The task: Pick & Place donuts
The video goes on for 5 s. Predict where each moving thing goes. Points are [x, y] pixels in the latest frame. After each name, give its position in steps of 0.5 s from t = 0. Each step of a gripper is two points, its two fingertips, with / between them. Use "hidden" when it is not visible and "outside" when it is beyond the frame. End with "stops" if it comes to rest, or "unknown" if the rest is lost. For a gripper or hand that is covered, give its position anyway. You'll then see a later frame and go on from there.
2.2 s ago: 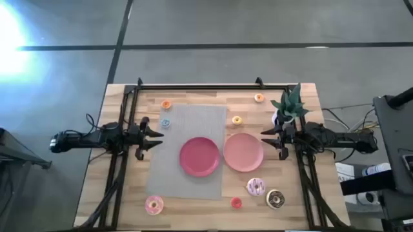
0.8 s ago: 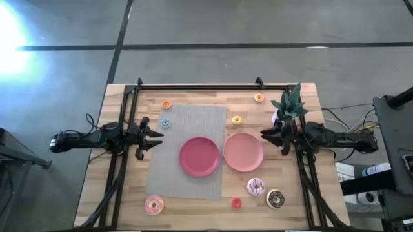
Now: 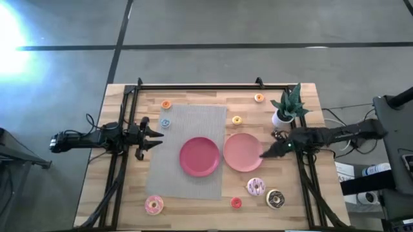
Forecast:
chocolate sprinkled donut: [275, 199] [275, 199] [275, 199] [274, 196] [268, 185] [256, 165] [251, 158] stops
lilac drizzled donut: [256, 186] [256, 186] [256, 186] [255, 186] [253, 185] [251, 182] stops
robot's left gripper: [163, 137]/[163, 142] [163, 137]/[163, 142] [163, 137]/[163, 142] [163, 137]/[163, 142] [163, 137]/[163, 142] [163, 137]/[163, 142] [163, 137]/[163, 142] [163, 137]/[163, 142] [163, 132]/[163, 137] [163, 133]/[162, 134] [163, 132]/[163, 133]
robot's right gripper: [260, 159]/[261, 159] [274, 185]/[276, 178] [278, 199]/[277, 189] [275, 196]/[275, 187] [271, 176]/[271, 175] [254, 153]/[254, 152] [251, 159]/[254, 155] [255, 159]/[259, 151] [255, 161]/[259, 153] [257, 166]/[261, 159] [258, 181]/[264, 176]

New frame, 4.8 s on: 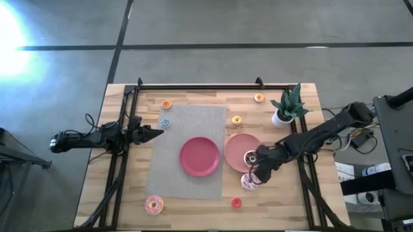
lilac drizzled donut: [250, 181] [247, 182] [245, 182] [246, 182] [246, 169] [246, 152] [246, 142] stops
robot's left gripper: [163, 132]/[163, 133] [163, 132]/[163, 133] [163, 133]/[163, 133] [163, 132]/[163, 133] [163, 132]/[163, 133] [163, 129]/[162, 129] [163, 129]/[162, 129] [163, 127]/[162, 128] [161, 128]/[161, 128] [159, 163]/[159, 164] [147, 191]/[147, 197]
robot's right gripper: [260, 176]/[266, 170] [255, 182]/[262, 178] [249, 181]/[256, 177] [248, 181]/[255, 178] [253, 188]/[253, 188] [249, 146]/[249, 145] [249, 141]/[250, 140] [246, 141]/[252, 137] [244, 140]/[248, 133] stops

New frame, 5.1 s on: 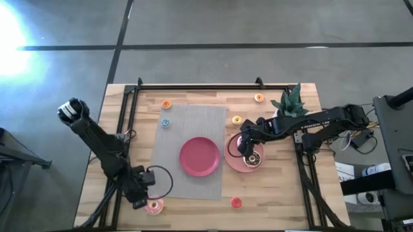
pink sprinkled donut: [154, 205] [155, 206] [156, 206] [157, 207] [157, 207] [158, 208] [160, 202] [183, 167] [208, 148] [219, 147] [224, 147]
robot's left gripper: [148, 193]/[149, 200] [153, 197]/[154, 204] [156, 202]/[156, 208] [155, 202]/[156, 208] [153, 200]/[155, 206] [156, 203]/[158, 210] [159, 207]/[159, 208] [184, 160]/[184, 160] [208, 141]/[208, 141] [220, 142]/[220, 142] [220, 140]/[220, 141]
robot's right gripper: [242, 142]/[246, 135] [242, 142]/[246, 136] [242, 142]/[247, 136] [243, 142]/[247, 135] [242, 140]/[246, 133] [242, 140]/[246, 133] [243, 139]/[247, 132] [237, 152]/[241, 146] [223, 145]/[226, 141] [223, 145]/[226, 141] [225, 147]/[227, 145]

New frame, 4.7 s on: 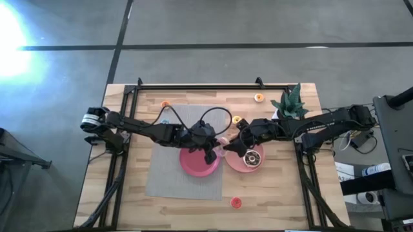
pink sprinkled donut: [221, 147] [226, 147] [232, 148] [237, 148] [238, 155] [237, 156] [237, 154] stops
robot's left gripper: [220, 141]/[220, 141] [220, 139]/[221, 142] [208, 138]/[212, 145] [201, 139]/[205, 146] [194, 140]/[198, 147] [191, 131]/[196, 138] [172, 123]/[178, 128] [165, 127]/[171, 129] [165, 126]/[171, 129] [158, 123]/[164, 125] [160, 119]/[167, 121]
robot's right gripper: [224, 148]/[226, 145] [225, 146]/[226, 145] [237, 150]/[237, 149] [236, 159]/[236, 159] [238, 160]/[240, 158] [241, 155]/[243, 152] [242, 154]/[244, 152] [242, 156]/[244, 153] [244, 152]/[250, 144] [240, 145]/[244, 136] [241, 143]/[245, 135]

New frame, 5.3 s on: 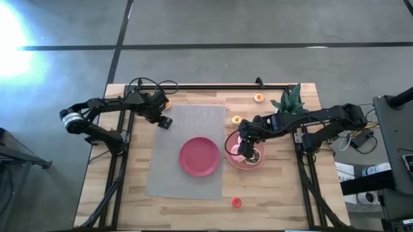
small red donut: [236, 202] [236, 202] [236, 202] [236, 202] [236, 202] [236, 202] [236, 202] [234, 200] [226, 183] [205, 154] [201, 153]
robot's left gripper: [160, 121]/[165, 124] [165, 120]/[166, 120] [175, 125]/[175, 125] [187, 146]/[187, 146] [186, 145]/[189, 148] [186, 148]/[189, 151] [186, 151]/[188, 155] [186, 151]/[188, 155] [181, 151]/[184, 155] [175, 149]/[178, 152] [171, 149]/[175, 152]
robot's right gripper: [241, 144]/[245, 135] [241, 143]/[245, 134] [241, 142]/[245, 134] [241, 144]/[245, 136] [243, 159]/[246, 150] [242, 192]/[241, 182] [236, 205]/[234, 195] [235, 203]/[233, 196] [226, 178]/[226, 178] [204, 155]/[204, 153] [209, 143]/[209, 135]

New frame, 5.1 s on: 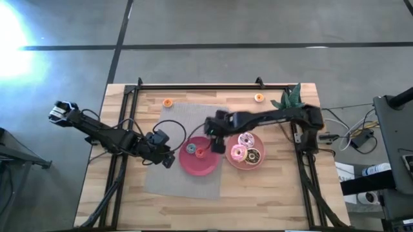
small white donut with orange top: [259, 98] [259, 98] [259, 98] [259, 98] [257, 99] [255, 99] [224, 85] [203, 99] [198, 105] [196, 108] [194, 110]
robot's left gripper: [171, 149]/[175, 152] [172, 145]/[176, 148] [172, 145]/[176, 147] [173, 144]/[177, 147] [173, 144]/[176, 147] [172, 144]/[176, 146] [176, 126]/[179, 128] [180, 103]/[179, 106] [183, 100]/[182, 105] [187, 103]/[185, 108] [194, 107]/[191, 112]
robot's right gripper: [213, 136]/[214, 127] [237, 116]/[242, 111] [246, 98]/[251, 94] [253, 100]/[257, 96] [255, 100]/[258, 98] [251, 101]/[252, 101] [223, 86]/[223, 86] [206, 98]/[206, 98] [197, 108]/[197, 108] stops

